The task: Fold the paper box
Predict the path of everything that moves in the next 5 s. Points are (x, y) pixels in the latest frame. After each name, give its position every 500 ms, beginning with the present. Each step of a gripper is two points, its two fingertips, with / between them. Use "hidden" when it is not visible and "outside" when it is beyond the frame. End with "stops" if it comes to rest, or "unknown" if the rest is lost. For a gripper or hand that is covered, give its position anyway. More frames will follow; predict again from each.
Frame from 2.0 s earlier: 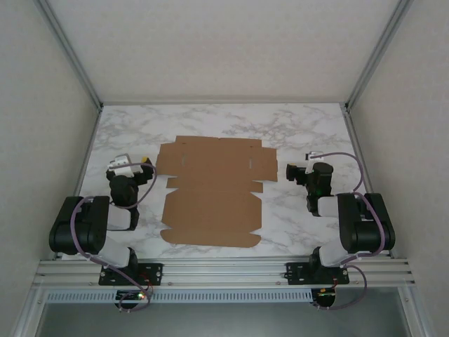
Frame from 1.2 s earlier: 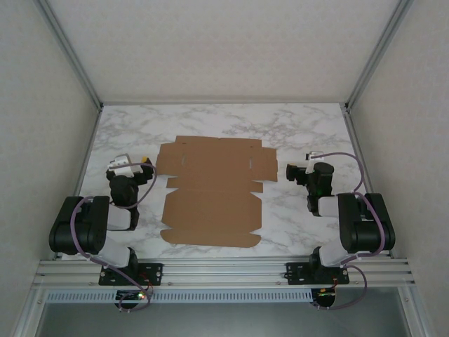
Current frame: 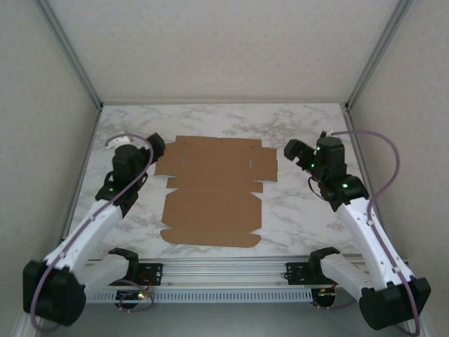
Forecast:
brown cardboard box blank: (215, 189) (215, 189) (214, 189) (214, 188) (216, 186) (220, 182) (223, 177) (225, 172) (231, 166) (252, 125) (245, 48)
robot's left gripper: (133, 149)/(153, 135) (170, 170)/(186, 159) (177, 168)/(190, 157) (177, 168)/(189, 158) (179, 169)/(190, 158) (183, 168)/(193, 158) (185, 168)/(195, 159) (186, 168)/(197, 160) (186, 168)/(198, 159) (171, 156)/(186, 145) (155, 150)/(172, 137)
robot's right gripper: (292, 145)/(314, 158) (264, 171)/(279, 187) (261, 167)/(269, 186) (261, 162)/(266, 180) (260, 158)/(265, 175) (266, 147)/(271, 161) (267, 137)/(269, 148) (262, 132)/(264, 136) (265, 139)/(265, 139) (301, 99)/(301, 99) (233, 81)/(233, 81)

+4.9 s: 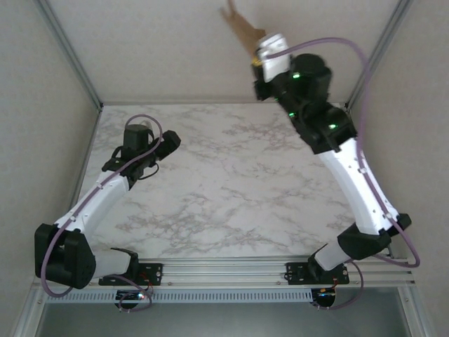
brown cardboard box blank: (247, 34) (239, 105) (231, 177) (231, 177) (231, 177) (231, 177) (238, 173) (242, 169) stops
robot's left gripper: (159, 150)/(175, 138) (122, 141)/(138, 124) (135, 155)/(150, 139) (162, 178)/(177, 165) (158, 155)/(174, 144) (180, 154)/(191, 146) (184, 159)/(195, 152) (196, 176)/(207, 169) (189, 149)/(203, 144) (189, 153)/(196, 151) (199, 151)/(200, 151)
robot's right gripper: (256, 61)/(256, 61) (197, 185)/(199, 181) (213, 153)/(222, 149) (242, 170)/(242, 170) (242, 181)/(242, 181) (243, 181)/(243, 181) (248, 176)/(248, 176) (250, 169)/(250, 169) stops

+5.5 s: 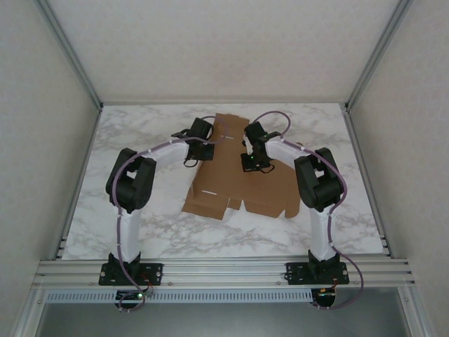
brown cardboard box blank: (244, 168) (246, 168) (248, 168) (253, 168) (260, 167) (267, 166) (264, 165) (262, 166) (256, 166) (249, 161) (246, 163)
robot's left gripper: (207, 154)/(207, 154) (205, 153)/(205, 153) (204, 154)/(204, 154) (207, 147)/(208, 147) (234, 135)/(234, 135) (246, 137)/(247, 137) (236, 134)/(237, 134) (229, 137)/(229, 137) (230, 135)/(230, 135) (218, 135)/(219, 135) (216, 135)/(216, 135)
robot's right gripper: (248, 170)/(248, 170) (251, 173)/(251, 173) (248, 169)/(248, 169) (249, 172)/(249, 172) (249, 172)/(249, 172) (247, 172)/(247, 172) (256, 167)/(258, 168) (276, 183)/(276, 183) (263, 185)/(263, 185) (225, 183)/(225, 183) (282, 173)/(282, 173)

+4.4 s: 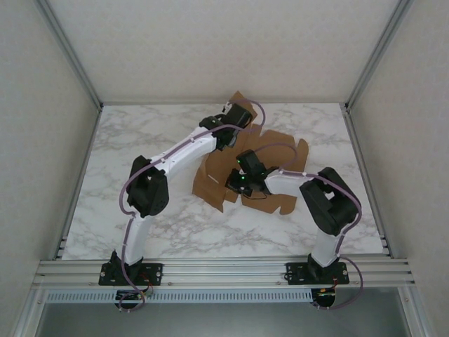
brown cardboard box blank: (250, 161) (246, 163) (240, 161) (230, 161) (224, 159) (221, 159) (219, 166) (219, 170) (220, 169) (221, 169) (228, 170)
robot's left gripper: (220, 131)/(220, 132) (217, 135)/(217, 136) (217, 131)/(217, 131) (220, 129)/(221, 129) (216, 130)/(217, 130) (212, 127)/(213, 127) (216, 137)/(216, 137) (222, 140)/(222, 140) (223, 141)/(223, 141) (227, 135)/(232, 145) (208, 127)/(220, 124)
robot's right gripper: (227, 186)/(227, 186) (275, 167)/(275, 167) (275, 188)/(275, 188) (239, 191)/(239, 191) (233, 189)/(234, 190) (267, 168)/(272, 173) (265, 135)/(271, 150) (248, 129)/(251, 140) (247, 133)/(248, 134) (251, 134)/(251, 134) (263, 137)/(263, 137)

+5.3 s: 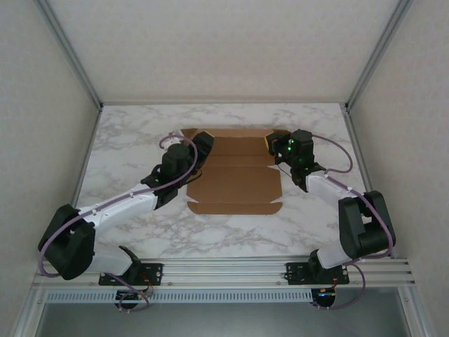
brown cardboard box blank: (233, 170) (233, 171) (232, 171) (230, 171) (227, 171) (224, 172) stops
robot's left gripper: (204, 146)/(210, 135) (207, 141)/(207, 129) (206, 145)/(207, 133) (207, 137)/(208, 130) (207, 134)/(207, 132) (198, 137)/(198, 137) stops
robot's right gripper: (266, 137)/(266, 137) (266, 139)/(266, 139) (266, 139)/(266, 139) (264, 140)/(264, 140) (264, 141)/(264, 141) (264, 142)/(270, 155) (269, 138)/(282, 147) (259, 140)/(271, 148) (255, 141)/(267, 149) (249, 139)/(255, 144) (268, 143)/(276, 149)

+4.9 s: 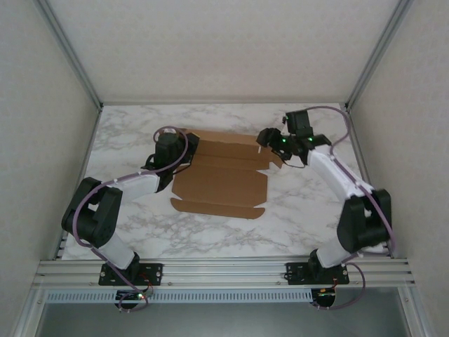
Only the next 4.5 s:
robot's right gripper: (260, 140)/(272, 149) (273, 166)/(275, 167) (274, 159)/(276, 161) (266, 156)/(271, 160) (262, 158)/(269, 164) (254, 157)/(259, 162) (251, 160)/(256, 166) (257, 161)/(264, 167) (288, 150)/(295, 154) (293, 155)/(302, 156)

